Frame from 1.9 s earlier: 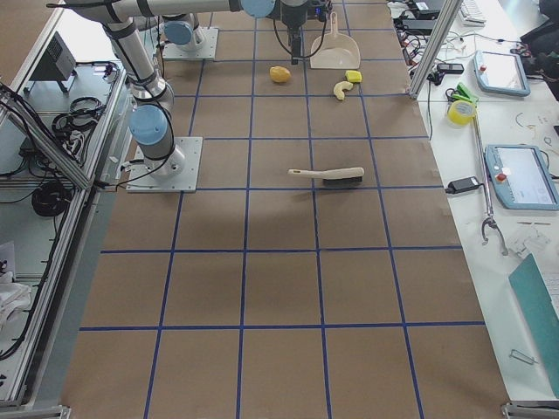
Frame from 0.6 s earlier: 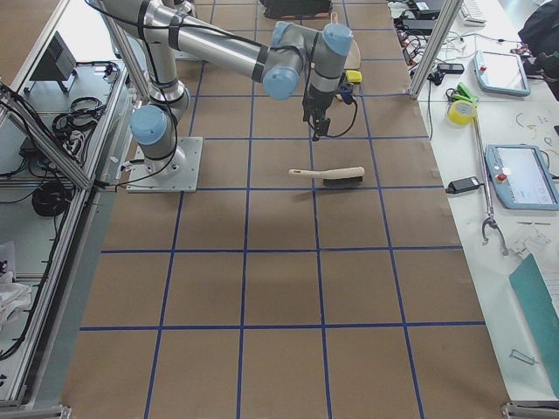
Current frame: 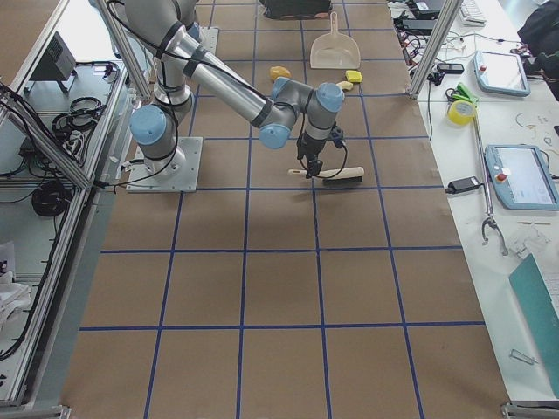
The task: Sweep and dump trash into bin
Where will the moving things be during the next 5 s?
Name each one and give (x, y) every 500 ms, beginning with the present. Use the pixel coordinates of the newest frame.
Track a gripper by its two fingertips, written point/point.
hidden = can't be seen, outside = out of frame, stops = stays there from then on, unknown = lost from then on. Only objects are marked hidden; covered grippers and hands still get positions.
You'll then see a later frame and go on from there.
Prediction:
hand brush with black bristles: (333, 175) (333, 174) (333, 172) (334, 170) (334, 167) (332, 167) (328, 168) (325, 169) (329, 165) (333, 143) (336, 113)
robot's left gripper: outside outside/(315, 2) (307, 8)/(325, 9) (318, 15)/(336, 15) (324, 21)/(342, 20) (326, 26)/(343, 26) (327, 28)/(344, 27) (333, 29)/(339, 29) (333, 23)/(339, 23) (334, 21)/(340, 21) (333, 26)/(339, 26)
robot's right gripper: (301, 158)/(309, 176) (296, 168)/(302, 185) (297, 175)/(300, 183) (301, 177)/(301, 178) (302, 169)/(302, 171) (299, 169)/(300, 172) (297, 167)/(299, 176) (297, 167)/(299, 176) (299, 167)/(300, 173) (308, 140)/(309, 145) (309, 109)/(310, 114)

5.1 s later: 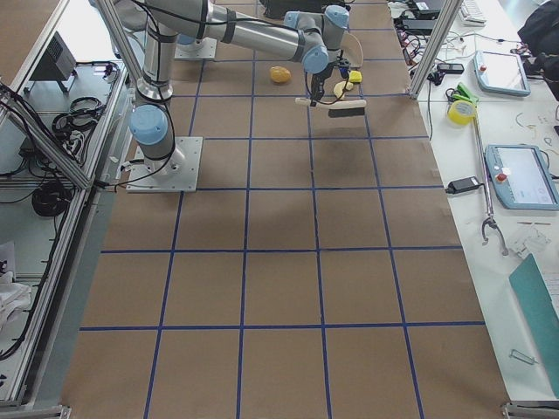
hand brush with black bristles: (337, 107) (338, 98) (339, 90) (338, 80) (333, 70) (331, 65) (328, 62) (320, 62) (301, 70) (278, 75) (256, 80)
beige dustpan: (338, 48) (338, 48) (338, 48) (338, 48) (338, 48) (338, 48) (337, 47) (333, 47) (323, 46) (309, 48) (297, 50)
yellow sponge piece: (354, 76) (355, 75) (356, 73) (356, 68) (356, 59) (354, 56) (352, 54) (346, 53) (336, 54) (323, 56) (310, 58)
pale curved peel: (341, 89) (341, 84) (341, 80) (341, 73) (339, 63) (336, 59) (332, 55) (327, 52) (319, 52) (306, 55) (293, 57)
robot's left gripper: (333, 26)/(339, 25) (333, 25)/(339, 25) (333, 25)/(339, 24) (333, 25)/(339, 24) (333, 25)/(339, 24) (333, 25)/(339, 24) (333, 24)/(339, 23) (332, 22)/(338, 22) (321, 22)/(327, 22) (305, 23)/(311, 23) (295, 26)/(302, 26)
robot's right gripper: (311, 105)/(311, 109) (318, 92)/(319, 95) (317, 89)/(318, 92) (318, 77)/(319, 81) (312, 68)/(313, 72) (303, 61)/(304, 65) (303, 58)/(304, 62) (304, 56)/(305, 60) (278, 61)/(277, 64) (250, 72)/(249, 75) (233, 69)/(231, 72)

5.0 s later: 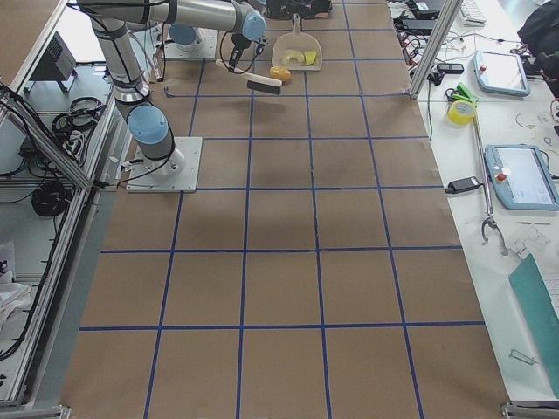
hand brush with black bristles: (256, 80) (260, 77) (264, 74) (271, 69) (279, 65) (285, 64) (295, 67) (312, 81) (331, 109) (341, 133) (339, 154)
beige dustpan: (297, 50) (294, 51) (292, 52) (291, 52) (291, 52) (291, 52) (292, 51) (295, 41) (303, 19) (307, 7) hidden
orange potato-like lump: (279, 74) (281, 72) (282, 70) (285, 64) (288, 57) (287, 55) (288, 54) (293, 46) (301, 22) (305, 9) hidden
yellow sponge piece: (310, 58) (307, 58) (304, 59) (303, 59) (303, 59) (304, 57) (305, 57) (309, 50) (317, 26) (322, 13) hidden
pale curved peel: (293, 57) (291, 57) (288, 58) (286, 58) (286, 56) (285, 54) (285, 53) (288, 46) (294, 22) (297, 9) hidden
robot's left gripper: (296, 26)/(302, 26) (289, 28)/(296, 28) (288, 29)/(294, 29) (288, 30)/(294, 29) (289, 29)/(295, 29) (289, 29)/(295, 29) (289, 29)/(295, 29) (292, 28)/(298, 28) (301, 4)/(307, 5) outside outside
robot's right gripper: (233, 69)/(232, 72) (231, 66)/(229, 69) (238, 64)/(236, 67) (250, 59)/(248, 62) (259, 52)/(258, 55) (262, 52)/(261, 55) (269, 57)/(269, 60) (286, 69)/(285, 72) (306, 98)/(306, 102) (317, 137)/(317, 142) (314, 164)/(315, 169)

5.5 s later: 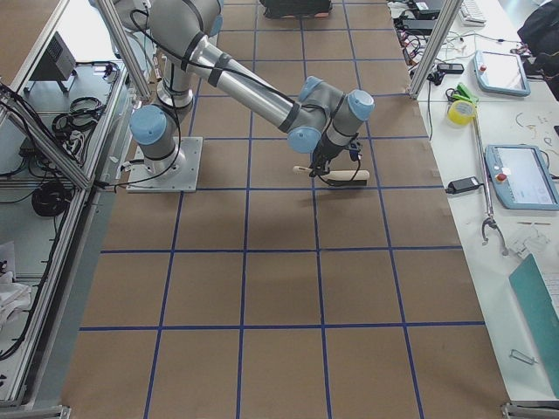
robot's right gripper: (310, 172)/(311, 177) (309, 173)/(309, 178) (307, 173)/(307, 179) (305, 174)/(306, 179) (306, 171)/(307, 183) (308, 167)/(309, 184) (312, 151)/(314, 170) (305, 103)/(308, 123) (301, 53)/(302, 70) (306, 41)/(306, 59) (308, 41)/(309, 59)

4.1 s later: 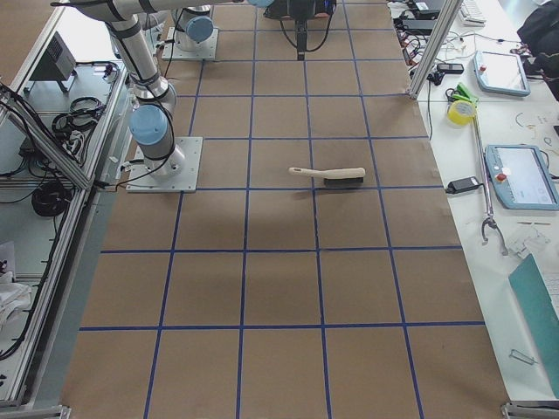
beige dustpan: hidden hidden (320, 1) (328, 11) (332, 22) (334, 32) (336, 42) (337, 47) stops
robot's left gripper: outside outside outside outside (329, 1)/(336, 1) (332, 13)/(339, 13) (334, 21)/(341, 21) (335, 27)/(341, 27) stops

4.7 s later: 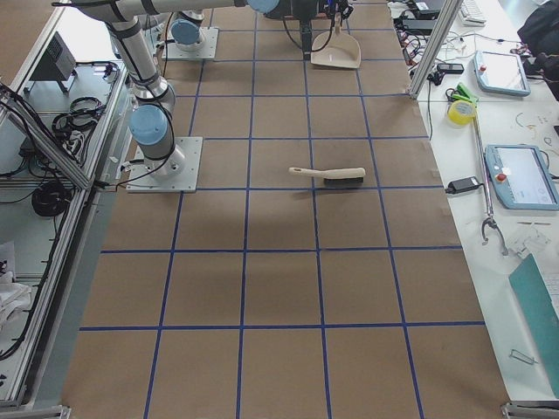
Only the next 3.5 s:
robot's left gripper: (334, 28)/(340, 28) (334, 27)/(340, 27) (332, 24)/(343, 24) (334, 14)/(347, 13) outside outside outside outside

